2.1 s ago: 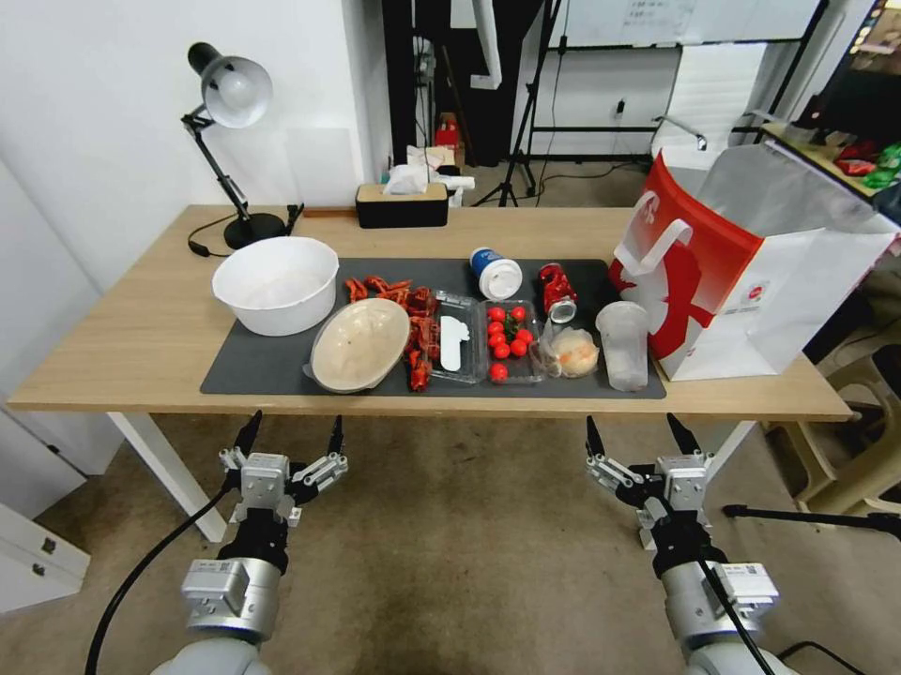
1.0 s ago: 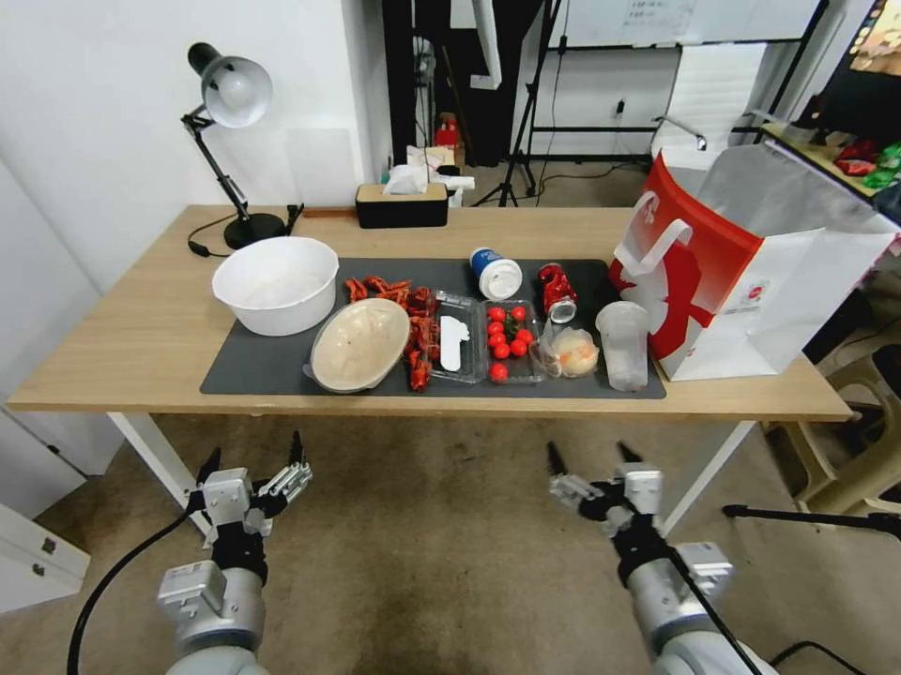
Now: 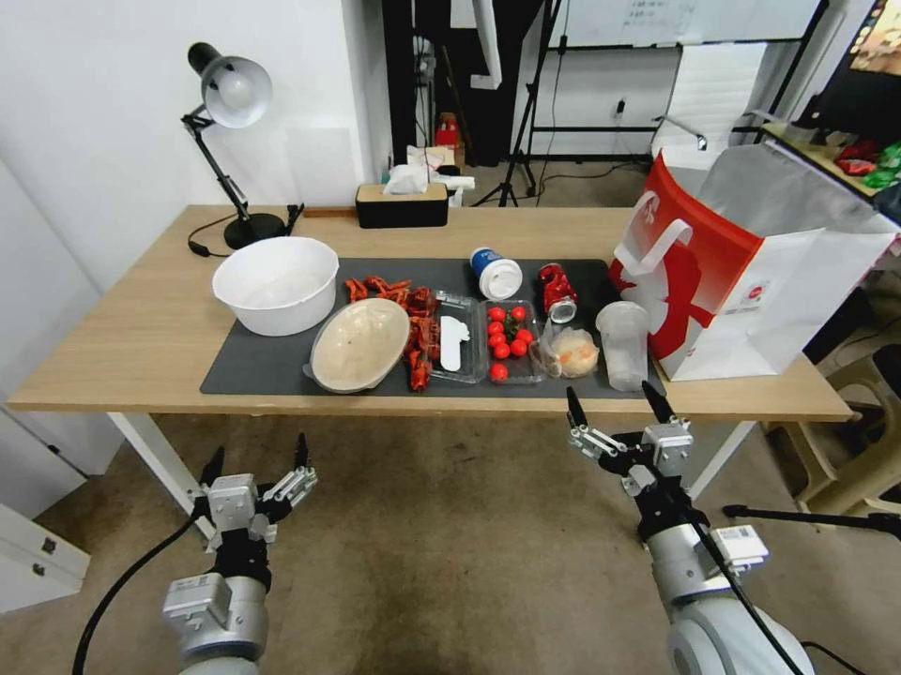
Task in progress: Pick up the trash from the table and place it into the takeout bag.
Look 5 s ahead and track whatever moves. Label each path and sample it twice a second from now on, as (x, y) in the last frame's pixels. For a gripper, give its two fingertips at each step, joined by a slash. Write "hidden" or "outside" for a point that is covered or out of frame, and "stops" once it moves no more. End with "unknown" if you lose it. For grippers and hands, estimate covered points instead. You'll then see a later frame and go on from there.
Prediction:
clear plastic cup: (624, 345) (624, 345) (624, 345) (624, 345) (625, 345) (626, 340) (626, 318) (679, 261) (731, 203) (773, 157) hidden
robot's left gripper: (222, 449)/(297, 435) (248, 446)/(321, 439) (248, 456)/(322, 450) (250, 460)/(323, 454) (250, 463)/(323, 457) (250, 464)/(323, 459) (248, 461)/(321, 457) (241, 458)/(315, 454) (244, 461)/(318, 456) (251, 463)/(324, 460) (242, 460)/(316, 456)
robot's right gripper: (644, 384)/(571, 393) (660, 356)/(595, 355) (672, 323)/(610, 319) (671, 348)/(613, 338) (654, 355)/(598, 344) (637, 369)/(605, 362) (637, 350)/(605, 345) (651, 249)/(614, 254) (769, 163)/(727, 160) (809, 176)/(747, 168) (791, 185)/(720, 177)

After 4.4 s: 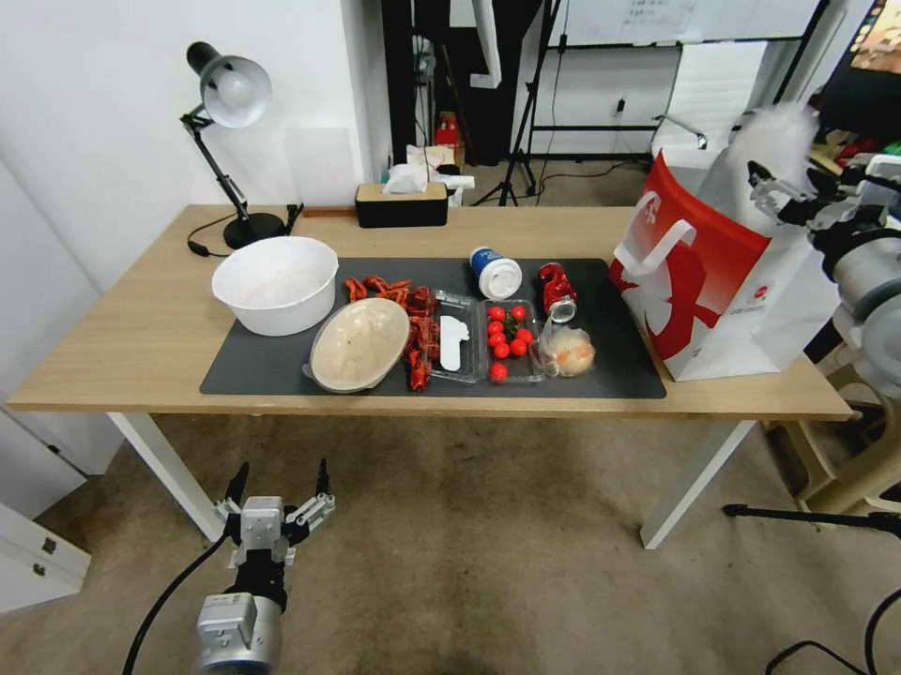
robot's right gripper: (808, 170)/(752, 162) (794, 188)/(724, 179) (767, 168)/(692, 169) (709, 290)/(638, 297) (669, 438)/(606, 443) (657, 454)/(596, 458) (657, 448)/(596, 453) (653, 424)/(592, 431) (655, 409)/(593, 416) (674, 324)/(608, 332) (665, 316)/(601, 323)

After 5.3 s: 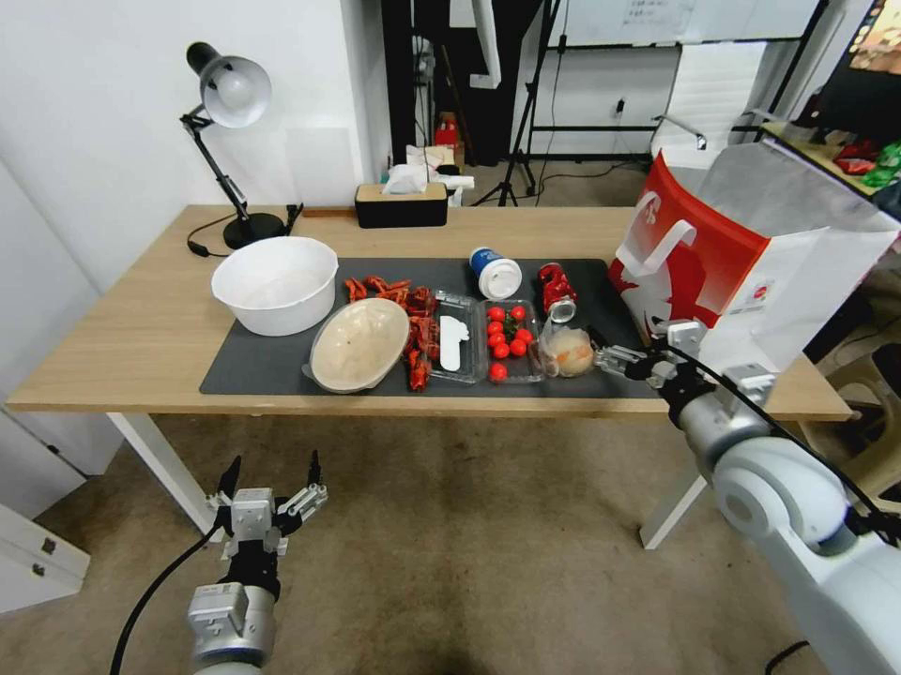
bun in plastic wrapper: (567, 352) (566, 352) (565, 352) (567, 350) (579, 337) (634, 279) (712, 220) (790, 160) hidden hidden hidden
robot's right gripper: (651, 318)/(589, 326) (626, 321)/(569, 328) (604, 338)/(551, 345) (595, 347)/(550, 353) (587, 350)/(572, 351) (629, 283)/(623, 284) (747, 154)/(739, 155) (811, 165)/(778, 164) (829, 175)/(751, 174) (836, 164)/(750, 164) (762, 216)/(681, 218)

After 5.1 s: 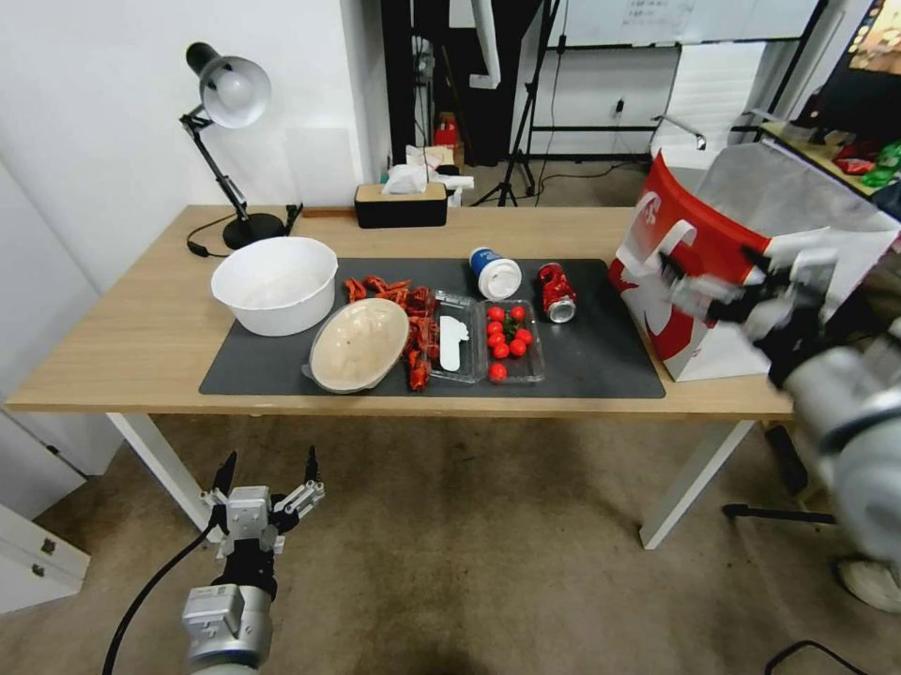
robot's right gripper: (742, 243)/(664, 247) (697, 334)/(623, 342) (704, 397)/(634, 399) (701, 409)/(632, 409) (699, 412)/(631, 411) (672, 383)/(605, 387) (630, 349)/(566, 356) (621, 311)/(561, 321) (626, 280)/(566, 284) (608, 276)/(554, 277) (587, 278)/(535, 279)

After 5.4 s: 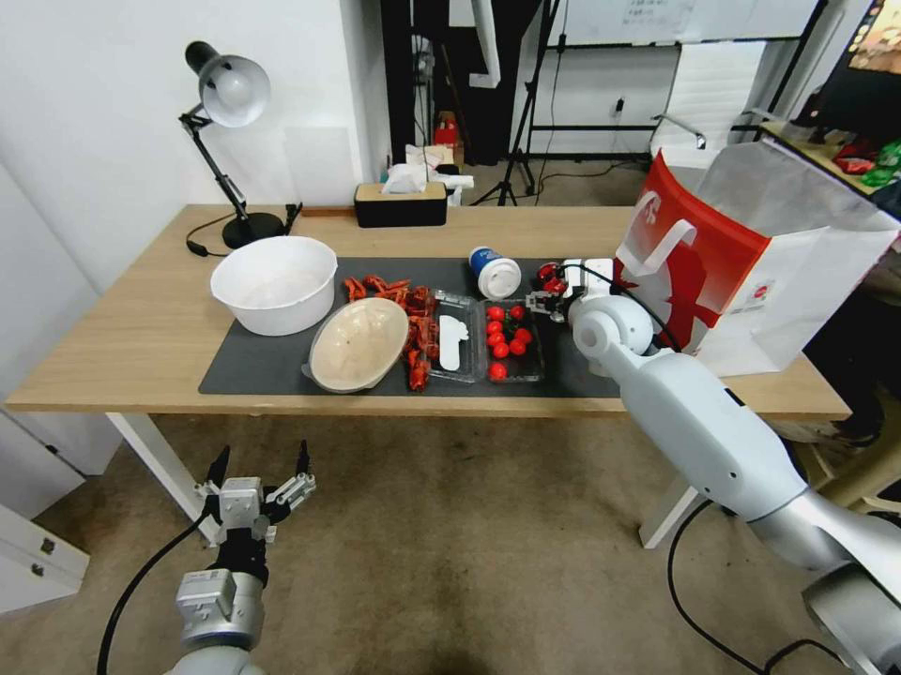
crushed red can: (556, 291) (555, 291) (555, 291) (557, 291) (565, 291) (577, 286) (585, 270) (584, 259) (622, 198) (662, 138) hidden
clear clamshell box of tomatoes: (486, 339) (510, 333) (514, 337) (508, 339) (516, 340) (524, 349) stops
blue paper cup with white lid: (494, 273) (494, 273) (495, 273) (500, 273) (509, 273) (516, 274) stops
white plastic bowl: (276, 284) (276, 284) (277, 284) (283, 284) (295, 282) stops
beige oval bowl: (359, 346) (359, 346) (360, 346) (365, 345) (376, 343) stops
pile of red crayfish shells: (410, 321) (410, 321) (410, 321) (416, 320) (426, 318) stops
dark grey desk mat: (434, 329) (434, 329) (434, 329) (440, 329) (451, 329) stops
robot's right gripper: (583, 290)/(532, 290) (585, 300)/(535, 300) (585, 305)/(535, 305) (578, 308)/(541, 307) (580, 309)/(552, 308) (598, 299)/(569, 299) (601, 284)/(572, 284) (600, 267)/(569, 268) (598, 259)/(565, 263) (772, 122)/(724, 123) (809, 149)/(762, 147)

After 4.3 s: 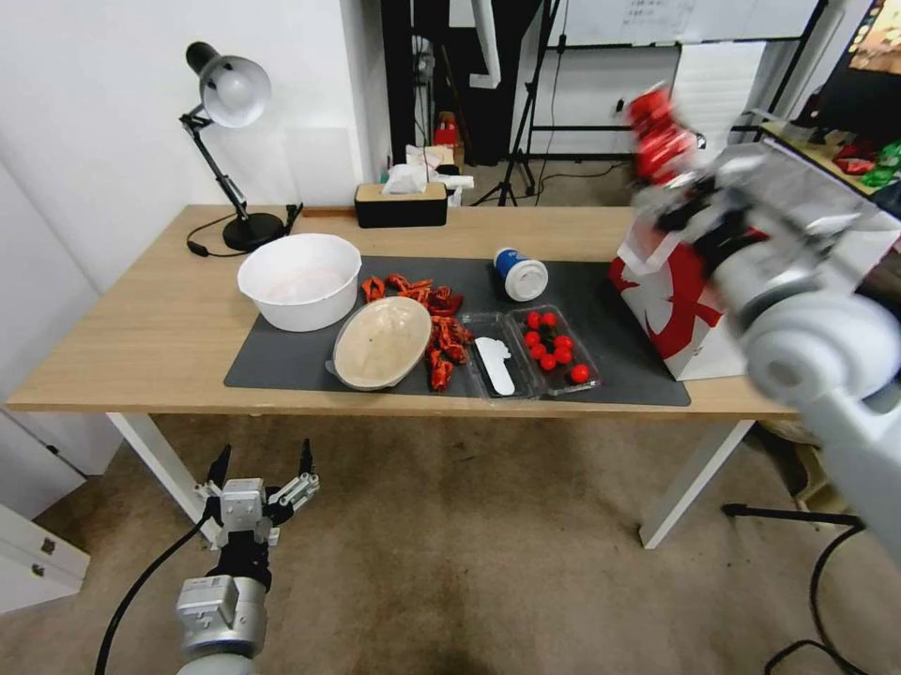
robot's left gripper: (232, 445)/(307, 440) (238, 446)/(312, 442) (236, 450)/(311, 446) (235, 451)/(311, 447) (235, 449)/(310, 445) (234, 449)/(309, 445) (233, 450)/(309, 446) (232, 452)/(308, 448) (230, 456)/(306, 453) (250, 455)/(322, 453) (248, 454)/(321, 452)
robot's right gripper: (658, 175)/(618, 179) (810, 134)/(761, 133) (810, 163)/(757, 160) (820, 178)/(737, 173) (815, 177)/(733, 173) (809, 159)/(725, 155) (796, 157)/(711, 157) (711, 241)/(636, 246) (682, 360)/(614, 360) (678, 411)/(613, 409) (676, 415)/(611, 413)

